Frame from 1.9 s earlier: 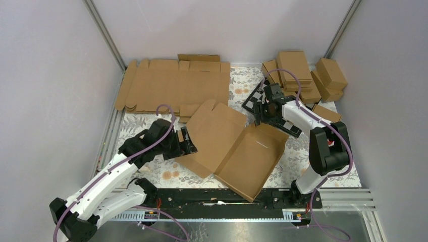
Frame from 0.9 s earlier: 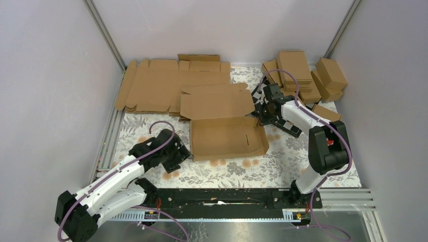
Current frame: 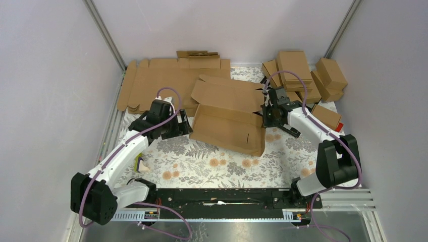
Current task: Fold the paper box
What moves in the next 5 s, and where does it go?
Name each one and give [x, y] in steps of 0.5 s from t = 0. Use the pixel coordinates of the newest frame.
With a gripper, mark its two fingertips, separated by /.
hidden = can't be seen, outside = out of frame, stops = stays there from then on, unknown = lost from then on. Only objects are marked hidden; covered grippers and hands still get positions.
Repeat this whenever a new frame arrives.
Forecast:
brown cardboard box with lid: [228, 116] [222, 130] [221, 131] stops
robot's left gripper: [176, 134]/[192, 130] [180, 123]/[195, 120] [184, 147]/[197, 144] [186, 149]/[186, 149] [188, 148]/[188, 148] [188, 147]/[189, 147] stops
robot's right gripper: [263, 126]/[263, 126] [261, 128]/[261, 128] [260, 131]/[260, 131] [258, 131]/[258, 131] [249, 134]/[250, 134] [245, 139]/[252, 140] [238, 142]/[245, 143] [237, 146]/[240, 146] [244, 145]/[246, 145] [243, 150]/[243, 150] [246, 147]/[246, 147]

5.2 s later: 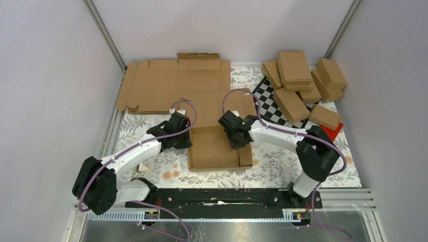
robot's right gripper: [235, 147]/[237, 147] [234, 141]/[245, 138] [263, 138]/[276, 140] [268, 147]/[273, 149] [251, 140]/[255, 142] [247, 141]/[252, 143] [243, 137]/[248, 139] [242, 141]/[249, 144] [237, 148]/[246, 148] [244, 151]/[252, 150] [246, 146]/[246, 145]

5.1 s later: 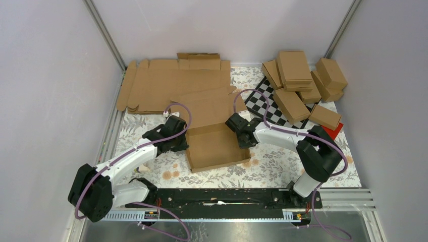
brown cardboard box with lid: [211, 129] [210, 130] [210, 131] [211, 130] [212, 131] [213, 131] [213, 131] [215, 131] [220, 125] [225, 111] [228, 99]
robot's left gripper: [186, 146]/[186, 146] [183, 147]/[184, 147] [183, 148]/[183, 148] [185, 146]/[185, 146] [182, 146]/[192, 145] [170, 130]/[188, 125] [167, 118]/[182, 110] [178, 113]/[185, 110] [190, 106]/[190, 106] [194, 103]/[194, 103] [199, 88]/[199, 88]
robot's right gripper: [246, 145]/[250, 145] [241, 141]/[248, 140] [240, 143]/[246, 142] [244, 142]/[245, 142] [236, 141]/[252, 137] [243, 121]/[261, 122] [241, 103]/[255, 105] [240, 108]/[248, 110] [246, 100]/[246, 100] [254, 97]/[254, 97] [259, 80]/[259, 80]

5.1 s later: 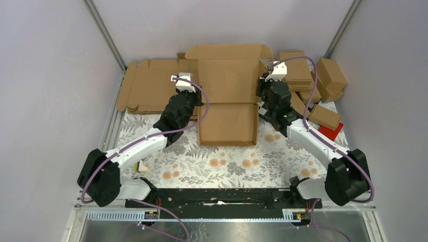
brown cardboard box with lid: [229, 96] [230, 105] [232, 114] [235, 120] [236, 121] [236, 123] [236, 124] [236, 124] [236, 124] [239, 123] [241, 135]
robot's left gripper: [201, 86]/[201, 86] [202, 102]/[203, 102] [203, 103]/[204, 103] [205, 109]/[205, 109] [205, 108]/[205, 108] [205, 109]/[205, 109] [187, 96]/[204, 97] [195, 100]/[207, 101] [206, 98]/[206, 98] [210, 96]/[210, 96] [212, 121]/[212, 121]
robot's right gripper: [259, 78]/[259, 78] [258, 94]/[258, 94] [252, 102]/[263, 100] [251, 107]/[269, 105] [258, 107]/[276, 106] [273, 103]/[273, 103] [273, 103]/[273, 103] [271, 102]/[271, 102] [270, 103]/[270, 103] [273, 97]/[273, 97] [270, 112]/[270, 112]

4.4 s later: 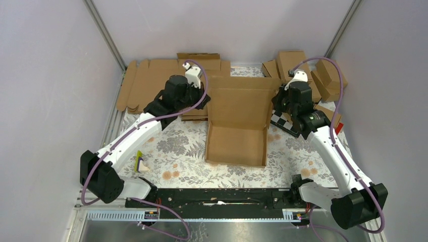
brown cardboard box with lid: [239, 121] [240, 133] [245, 140] [246, 144] [246, 142] [247, 140] [247, 142] [246, 147] [248, 148] [246, 146] [246, 145]
robot's left gripper: [210, 98]/[210, 98] [210, 119]/[210, 119] [217, 127]/[217, 127] [214, 137]/[214, 137] [215, 138]/[215, 139] [216, 137]/[216, 137] [216, 137]/[216, 137] [215, 140]/[215, 140] [208, 148]/[218, 157] [194, 148]/[207, 157] [191, 142]/[206, 147]
robot's right gripper: [273, 99]/[273, 99] [269, 111]/[269, 111] [275, 118]/[275, 118] [271, 129]/[273, 130] [259, 129]/[278, 130] [259, 125]/[278, 119] [248, 132]/[258, 121] [249, 133]/[249, 133] [245, 141]/[245, 141] [241, 150]/[244, 146] [239, 155]/[243, 149]

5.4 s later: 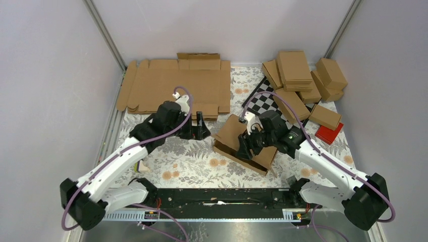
brown cardboard box with lid: [245, 144] [246, 145] [245, 146] [243, 149] [244, 149] [244, 149] [244, 149] [242, 148] [236, 146] [233, 145] [233, 145]
robot's left gripper: [194, 131]/[210, 133] [198, 116]/[213, 117] [210, 123]/[221, 124] [216, 140]/[222, 141] [211, 142]/[219, 143] [211, 143]/[220, 144] [215, 131]/[225, 133] [223, 134]/[226, 135] [207, 127]/[215, 129] [186, 125]/[200, 125] [177, 148]/[191, 145]
robot's right gripper: [236, 155]/[242, 148] [232, 144]/[243, 135] [236, 132]/[250, 129] [244, 151]/[253, 150] [244, 150]/[253, 149] [246, 147]/[263, 146] [262, 148]/[278, 153] [265, 155]/[275, 159] [253, 152]/[262, 156] [255, 143]/[272, 146] [253, 121]/[270, 124]

